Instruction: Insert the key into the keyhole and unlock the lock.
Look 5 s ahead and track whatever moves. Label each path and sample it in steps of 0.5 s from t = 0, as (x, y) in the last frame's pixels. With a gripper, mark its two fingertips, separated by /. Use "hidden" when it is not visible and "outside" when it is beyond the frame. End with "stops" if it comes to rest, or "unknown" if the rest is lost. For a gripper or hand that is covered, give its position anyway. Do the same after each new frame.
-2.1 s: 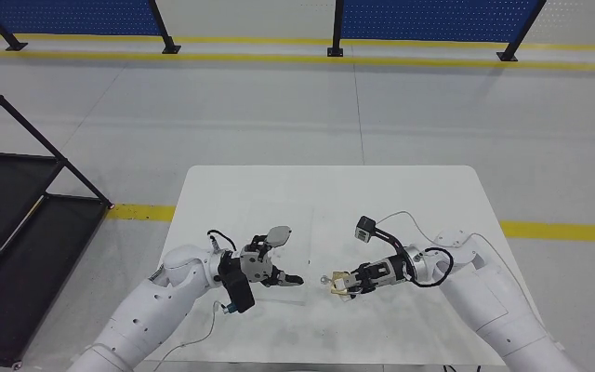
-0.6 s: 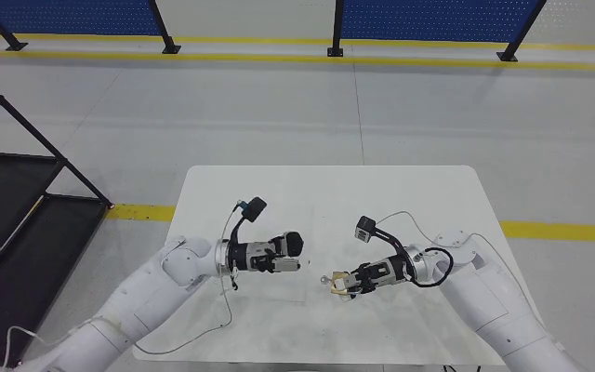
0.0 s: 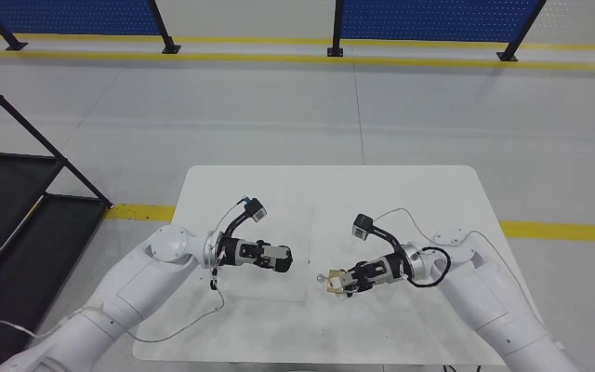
brass padlock: (338, 282) (332, 270) (329, 265) stops
small silver key: (324, 279) (317, 269) (314, 263) stops
robot's left gripper: (291, 260)/(286, 251) (294, 264)/(287, 256) (307, 262)/(303, 258) (310, 261)/(308, 259) (313, 261)/(312, 259) stops
robot's right gripper: (332, 287)/(332, 288) (325, 275)/(325, 276) (323, 269)/(324, 269) (323, 271)/(323, 272) (322, 273)/(322, 273) (322, 270)/(322, 271) stops

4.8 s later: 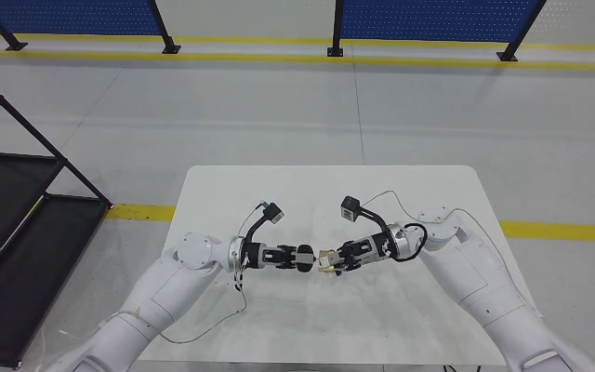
robot's left gripper: (316, 258)/(316, 258) (315, 258)/(315, 258) (315, 258)/(315, 258) (316, 257)/(316, 257) (315, 257)/(315, 258) (317, 257)/(317, 258) (317, 257)/(317, 258) (317, 259)/(317, 259) (317, 258)/(317, 258) (317, 261)/(318, 262) (307, 244)/(317, 276)

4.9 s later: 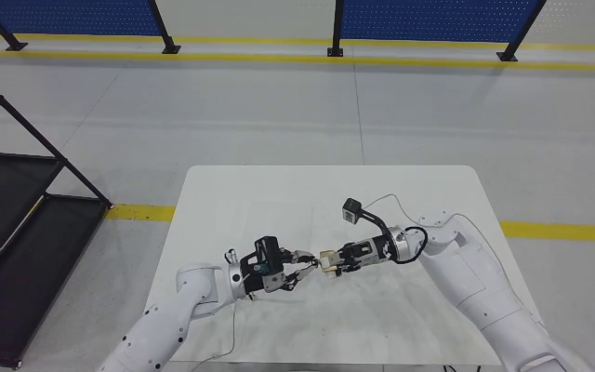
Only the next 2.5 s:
brass padlock: (329, 261) (326, 261) (329, 259) (348, 251) (352, 253) (353, 251)
small silver key: (315, 262) (314, 262) (317, 260) (339, 249) (344, 253) (345, 252)
robot's left gripper: (315, 256)/(318, 266) (266, 228)/(288, 284) (260, 227)/(284, 282) stops
robot's right gripper: (321, 267)/(321, 267) (317, 267)/(318, 267) (321, 260)/(321, 260) (340, 252)/(341, 252) (346, 256)/(347, 257) (343, 250)/(354, 259)

